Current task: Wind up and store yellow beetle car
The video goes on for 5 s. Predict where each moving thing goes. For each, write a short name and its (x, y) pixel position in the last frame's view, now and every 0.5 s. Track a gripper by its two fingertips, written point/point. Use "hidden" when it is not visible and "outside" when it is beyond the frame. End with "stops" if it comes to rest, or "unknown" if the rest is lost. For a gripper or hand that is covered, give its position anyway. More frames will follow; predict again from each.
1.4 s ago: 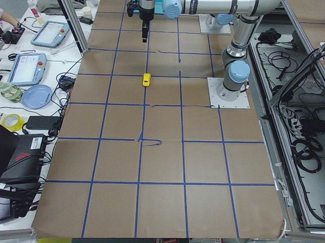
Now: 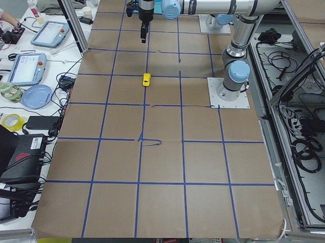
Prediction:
robot's left gripper: (144, 44)/(146, 34) (145, 41)/(147, 31) (145, 41)/(148, 32) (145, 43)/(148, 34) (145, 42)/(149, 33) (145, 42)/(149, 33) (143, 47)/(149, 39) (140, 60)/(148, 54) (140, 70)/(152, 67) (141, 72)/(153, 71) (142, 76)/(154, 75)

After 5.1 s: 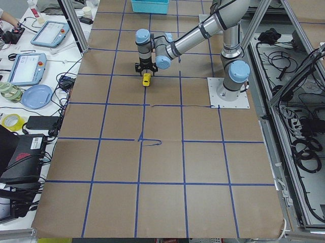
yellow beetle toy car: (147, 79) (146, 80) (146, 80) (146, 85) (145, 90) (145, 92) (145, 94) hidden hidden hidden hidden
robot's left gripper: (142, 76)/(154, 75) (142, 77)/(152, 77) (143, 78)/(150, 78) (143, 81)/(148, 81) (143, 89)/(149, 89) (143, 96)/(149, 96) (141, 96)/(150, 96) (140, 89)/(149, 88) (143, 64)/(152, 62) (148, 51)/(155, 46) (150, 47)/(154, 40)

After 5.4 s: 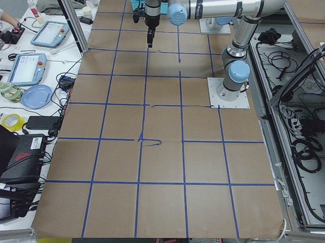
robot's right gripper: (156, 5)/outside (156, 10)/(150, 4) (156, 11)/(146, 8) (152, 10)/(142, 9) (151, 15)/(141, 14) (152, 17)/(144, 17) (150, 17)/(145, 17) (144, 11)/(139, 11) outside outside (155, 1)/(151, 0)

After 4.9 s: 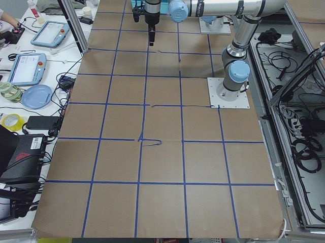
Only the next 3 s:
robot's right gripper: outside (156, 2)/(151, 1) outside outside outside outside outside

